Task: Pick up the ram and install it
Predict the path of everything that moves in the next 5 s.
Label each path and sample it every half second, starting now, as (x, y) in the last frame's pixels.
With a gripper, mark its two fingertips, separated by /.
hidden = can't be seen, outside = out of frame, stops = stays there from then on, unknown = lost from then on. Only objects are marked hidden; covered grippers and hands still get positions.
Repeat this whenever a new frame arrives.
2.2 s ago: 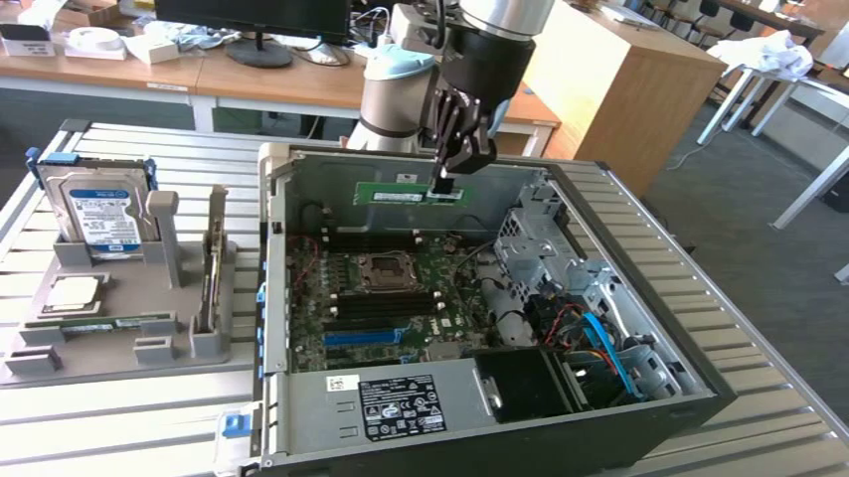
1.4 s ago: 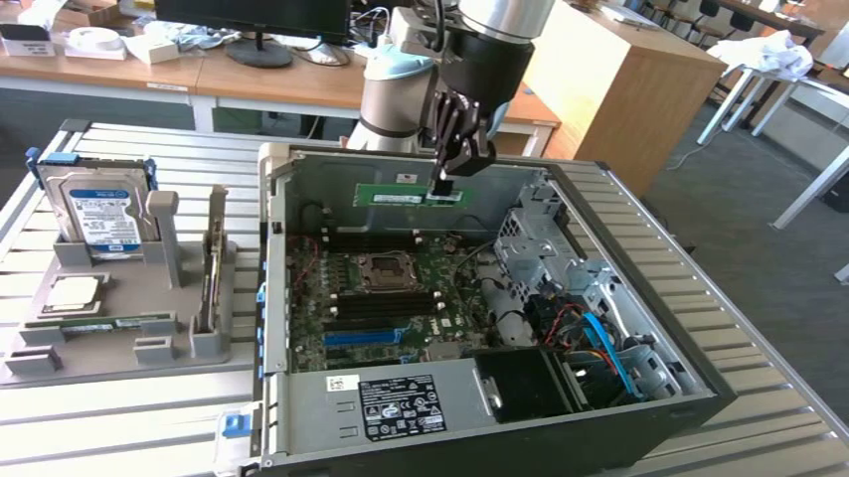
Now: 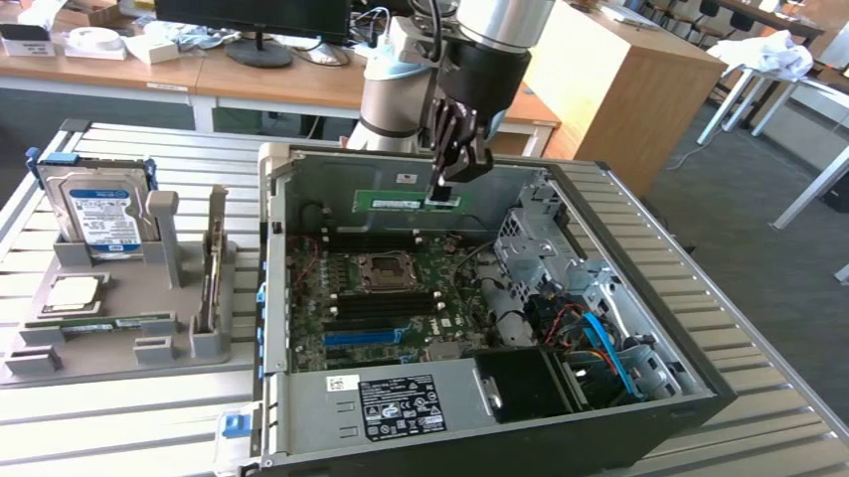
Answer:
green RAM stick: (410, 201) (410, 203) (409, 205) (409, 206) (409, 208) (409, 210) (408, 212) (407, 213) stops
gripper: (437, 197)/(437, 198) (436, 199)/(437, 200) (436, 200)/(436, 201) (436, 202)/(436, 203) (435, 204)/(435, 204) (435, 205)/(435, 206) (434, 207)/(434, 208) (433, 209)/(434, 210) stops

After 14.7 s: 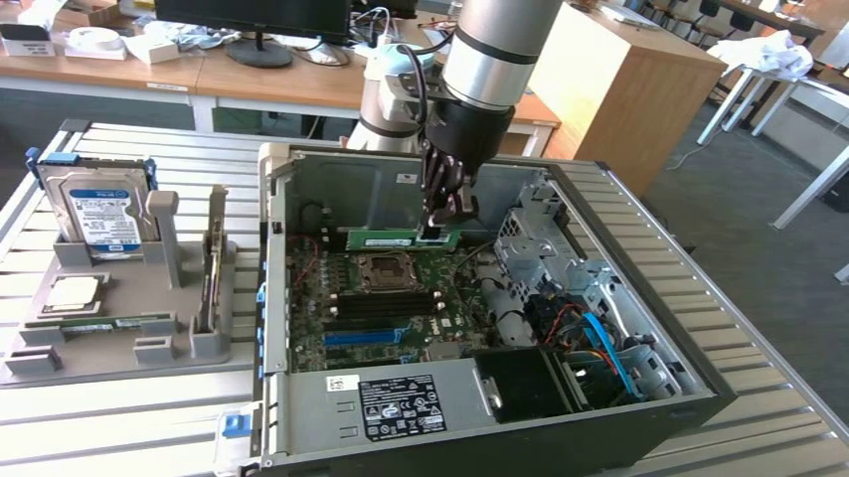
green RAM stick: (402, 240) (402, 241) (402, 242) (402, 242) (402, 244) (401, 245) (401, 246) (401, 248) (400, 250) (399, 254) (399, 258)
gripper: (427, 236)/(428, 237) (427, 237)/(428, 238) (427, 238)/(427, 239) (427, 238)/(427, 239) (427, 239)/(427, 239) (427, 239)/(427, 240) (426, 241)/(427, 242) (426, 243)/(426, 244) (424, 247)/(425, 248) (423, 251)/(424, 251) (422, 254)/(423, 255)

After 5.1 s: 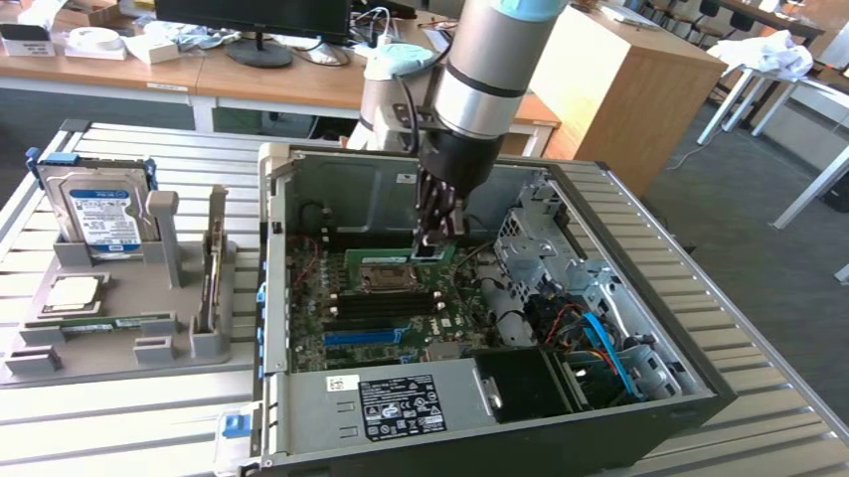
green RAM stick: (399, 258) (398, 261) (398, 264) (397, 266) (396, 269) (395, 271) stops
gripper: (422, 255)/(423, 255) (421, 258)/(421, 259) (420, 261)/(421, 262) (420, 264)/(420, 265) (419, 266)/(419, 267) (418, 268)/(418, 269) stops

